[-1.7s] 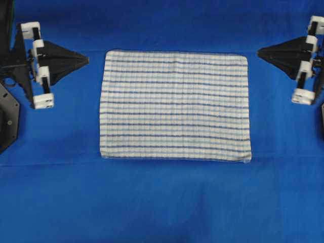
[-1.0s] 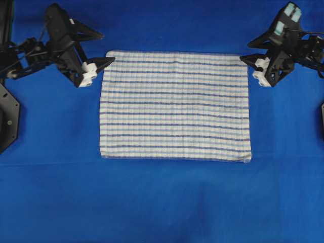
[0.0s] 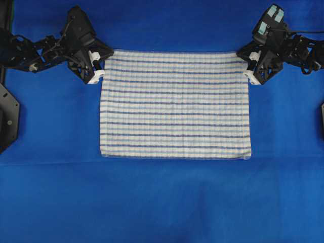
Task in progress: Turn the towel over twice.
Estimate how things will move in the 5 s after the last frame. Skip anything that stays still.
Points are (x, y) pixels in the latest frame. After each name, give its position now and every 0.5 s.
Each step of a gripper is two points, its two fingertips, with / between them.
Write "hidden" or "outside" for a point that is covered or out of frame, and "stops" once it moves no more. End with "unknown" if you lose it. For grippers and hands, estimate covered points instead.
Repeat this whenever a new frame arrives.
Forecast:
blue-striped white towel: (175, 104) (176, 85) (176, 40) (177, 13) (178, 25) (177, 63) (176, 82) (175, 97) (175, 100) (174, 103) (174, 104)
robot's left gripper: (110, 46)/(112, 49) (109, 24)/(111, 27) outside outside outside/(107, 0) (109, 71)/(109, 75) (106, 119)/(105, 123) (107, 140)/(106, 144) (106, 145)/(105, 149) (112, 130)/(103, 165) (114, 100)/(110, 136)
robot's right gripper: (238, 58)/(243, 50) (241, 37)/(247, 30) outside outside (257, 2)/outside (246, 79)/(248, 68) (246, 124)/(246, 113) (241, 146)/(241, 135) (245, 148)/(245, 138) (242, 158)/(241, 129) (245, 127)/(245, 93)

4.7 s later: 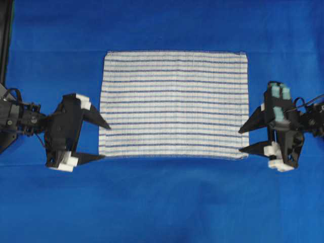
blue-striped white towel: (174, 104) (174, 104) (174, 104) (174, 104) (174, 104) (174, 104) (174, 101) (176, 74) (179, 39) (181, 11) (183, 13)
robot's left gripper: (114, 127)/(106, 161) (110, 94)/(107, 131) (108, 81)/(107, 118) (116, 41)/(124, 73) (121, 33)/(131, 60) (121, 45)/(126, 58) (120, 51)/(121, 53) (123, 19)/(125, 21) outside outside outside
robot's right gripper: (242, 156)/(241, 125) (252, 116)/(252, 81) (250, 109)/(253, 75) (238, 70)/(250, 44) (234, 66)/(246, 43) (236, 64)/(246, 49) (237, 60)/(242, 52) (244, 26)/(250, 17) outside outside outside

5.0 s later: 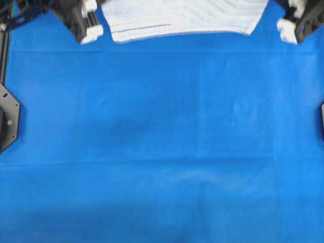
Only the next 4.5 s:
blue-striped white towel: (183, 13) (181, 67) (179, 87) (179, 97) (178, 101) (178, 104) stops
robot's left gripper: outside (125, 74)/(125, 78) (123, 129)/(122, 133) (123, 146)/(122, 149) (121, 136)/(115, 159) (123, 132)/(116, 160) (113, 97)/(108, 131) (76, 68)/(75, 103) (51, 75)/(51, 106) (50, 78)/(50, 108)
robot's right gripper: outside (250, 74)/(254, 62) (241, 131)/(242, 119) (238, 150)/(238, 139) (239, 155)/(239, 135) (240, 151)/(242, 119) (260, 119)/(264, 81) (297, 85)/(306, 46) (297, 87)/(307, 55) (294, 91)/(303, 60)

